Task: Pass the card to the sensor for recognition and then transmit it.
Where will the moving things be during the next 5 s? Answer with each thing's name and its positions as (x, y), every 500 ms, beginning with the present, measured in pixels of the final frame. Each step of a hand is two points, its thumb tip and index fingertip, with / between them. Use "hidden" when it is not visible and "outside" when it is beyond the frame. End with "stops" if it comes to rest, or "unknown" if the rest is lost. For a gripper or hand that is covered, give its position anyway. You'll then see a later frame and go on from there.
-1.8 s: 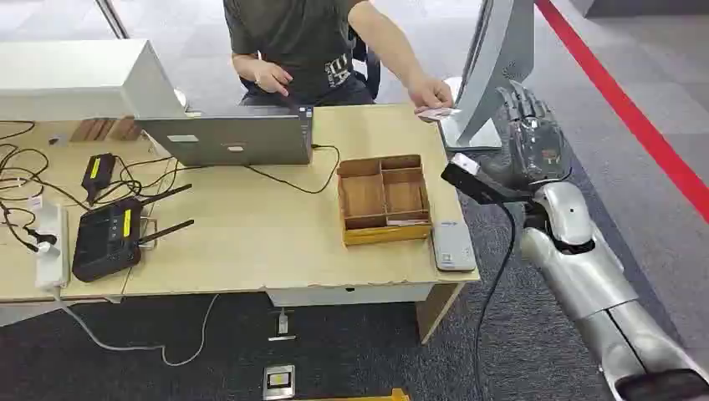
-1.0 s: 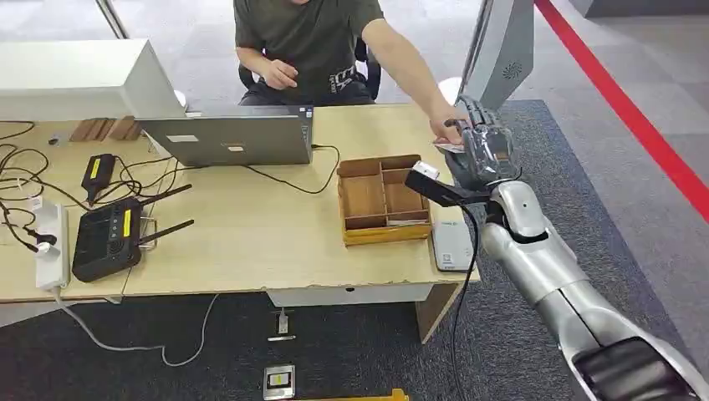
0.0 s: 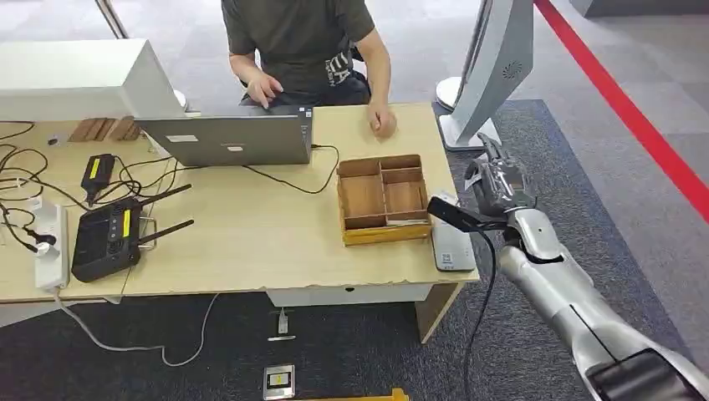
white ID card: (475, 177) (473, 194) (472, 210) (462, 228) (456, 237) (457, 239) (459, 240) (448, 217) (414, 171) (398, 146) (388, 132)
five-fingered robot hand: (470, 183)/(466, 181) (469, 198)/(465, 193) (468, 212)/(465, 206) (459, 230)/(456, 222) (454, 238)/(450, 232) (455, 240)/(450, 235) (457, 241)/(452, 235) (446, 220)/(441, 213) (413, 176)/(408, 167) (397, 153)/(392, 145) (389, 141)/(384, 131)
human hand on the right: (374, 127)/(381, 136) (373, 130)/(379, 138) (371, 132)/(376, 139) (369, 133)/(375, 140) (369, 133)/(374, 140) (369, 133)/(374, 140) (369, 133)/(374, 140) (369, 133)/(374, 140) (369, 133)/(374, 140) (360, 125)/(370, 133) (364, 127)/(377, 129)

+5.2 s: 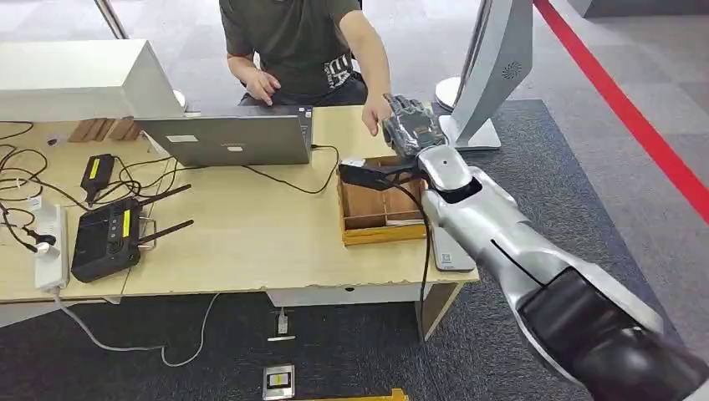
white ID card: (388, 132) (363, 112) (358, 119) (356, 123) (356, 125) (357, 128) (359, 128) stops
five-fingered robot hand: (390, 142)/(385, 130) (390, 158)/(394, 107) (432, 181)/(441, 125) (441, 194)/(473, 140) (409, 217)/(438, 157) (404, 235)/(425, 172) (409, 242)/(421, 180) (413, 249)/(416, 188) (414, 250)/(415, 188) (418, 246)/(420, 188) (422, 246)/(423, 191)
human hand on the right: (374, 134)/(385, 130) (359, 114)/(366, 119) (353, 117)/(361, 123) (350, 121)/(358, 126) stops

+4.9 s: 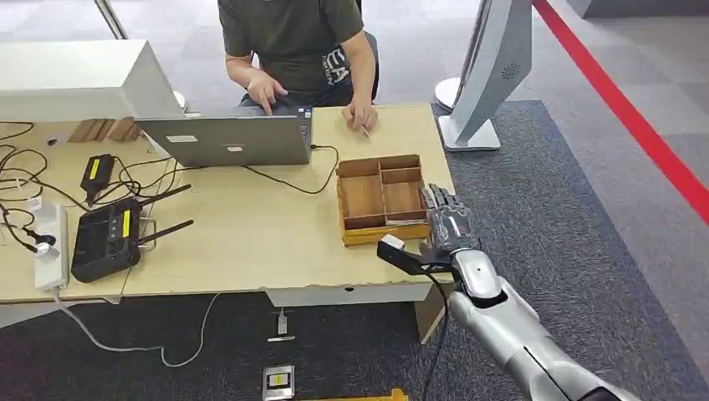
five-fingered robot hand: (422, 245)/(423, 191) (420, 250)/(420, 194) (419, 254)/(418, 197) (414, 257)/(411, 201) (419, 257)/(415, 201) (421, 255)/(417, 200) (418, 251)/(414, 206) (416, 245)/(411, 217) (413, 241)/(407, 226) (414, 237)/(408, 228) (420, 225)/(415, 211)

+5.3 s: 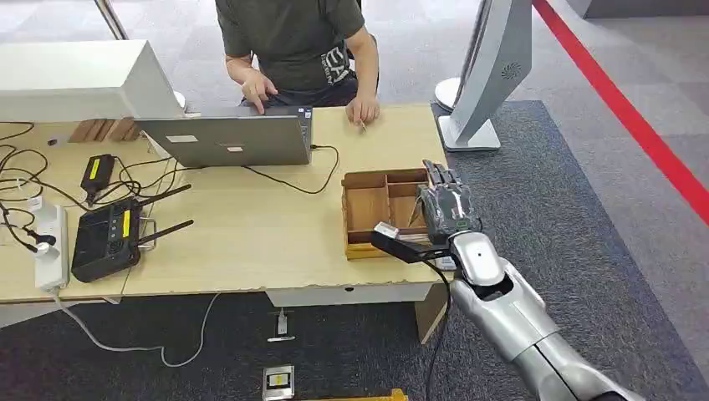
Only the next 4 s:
brown card: (417, 212) (394, 173) (380, 148) (390, 150) (389, 147) (368, 106) (360, 122) hidden (360, 121)
five-fingered robot hand: (423, 215)/(419, 198) (400, 175)/(394, 158) (383, 147)/(377, 131) (391, 148)/(385, 133) (389, 154)/(384, 128) (400, 167)/(403, 105) (551, 197)/(563, 150) (636, 246)/(657, 204) (620, 330)/(636, 298)
human hand on the left: (276, 93)/(261, 113) (275, 94)/(259, 113) (271, 91)/(257, 109) (271, 84)/(260, 103) (274, 82)/(264, 103) (271, 76)/(264, 96) (274, 72)/(267, 93) (276, 81)/(267, 102) (281, 86)/(268, 109)
human hand on the right: (350, 117)/(358, 124) (345, 119)/(352, 124) (341, 110)/(348, 117) (378, 137)/(389, 135) (384, 128)/(393, 132) (370, 95)/(376, 102) (357, 117)/(361, 130) (348, 117)/(357, 133) (357, 119)/(366, 132)

